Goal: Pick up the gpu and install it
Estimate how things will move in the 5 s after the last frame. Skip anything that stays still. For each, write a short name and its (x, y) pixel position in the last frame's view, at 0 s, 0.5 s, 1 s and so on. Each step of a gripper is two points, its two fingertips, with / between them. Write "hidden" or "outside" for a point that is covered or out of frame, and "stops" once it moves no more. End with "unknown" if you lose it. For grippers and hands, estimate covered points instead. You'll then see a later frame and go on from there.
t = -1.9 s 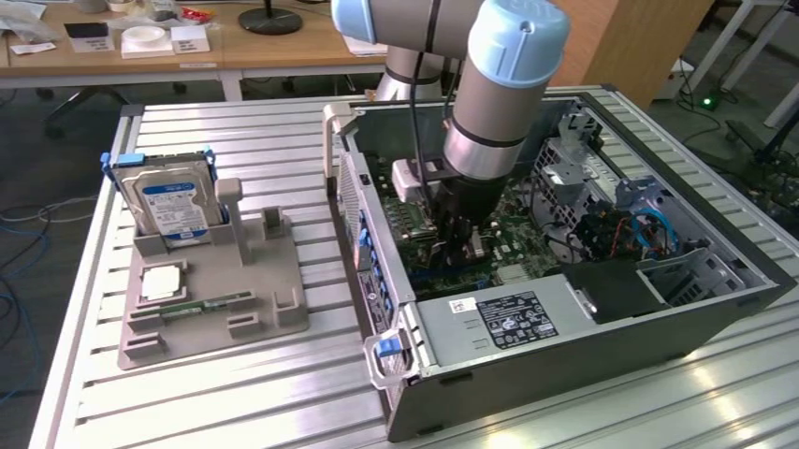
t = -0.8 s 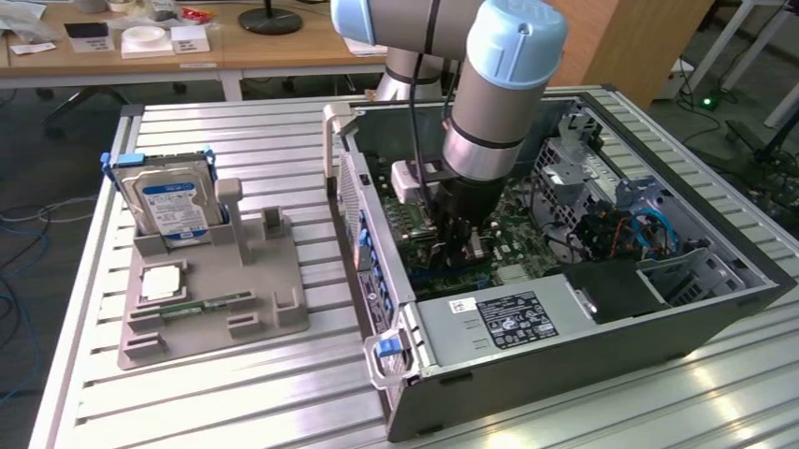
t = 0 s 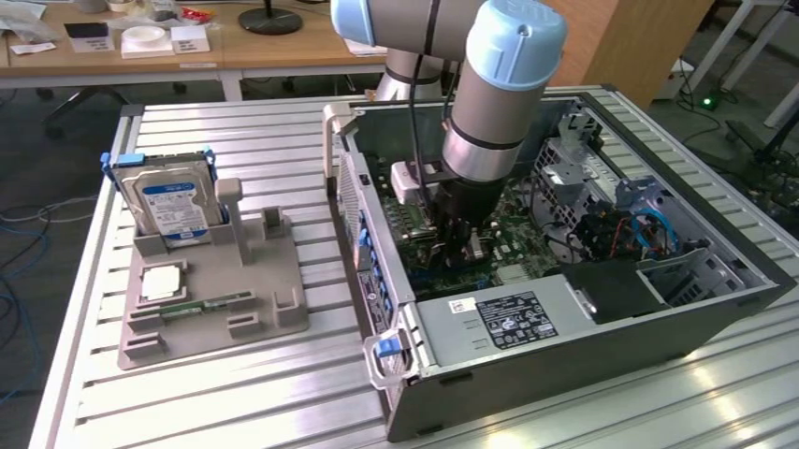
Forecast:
gripper: (439, 260)/(443, 271) (439, 260)/(443, 271) (439, 260)/(443, 271) (439, 260)/(443, 271) (438, 255)/(445, 273) (438, 252)/(446, 270) (439, 248)/(447, 266) (441, 242)/(449, 260) (442, 236)/(451, 254) (444, 230)/(452, 249) (445, 227)/(453, 246)

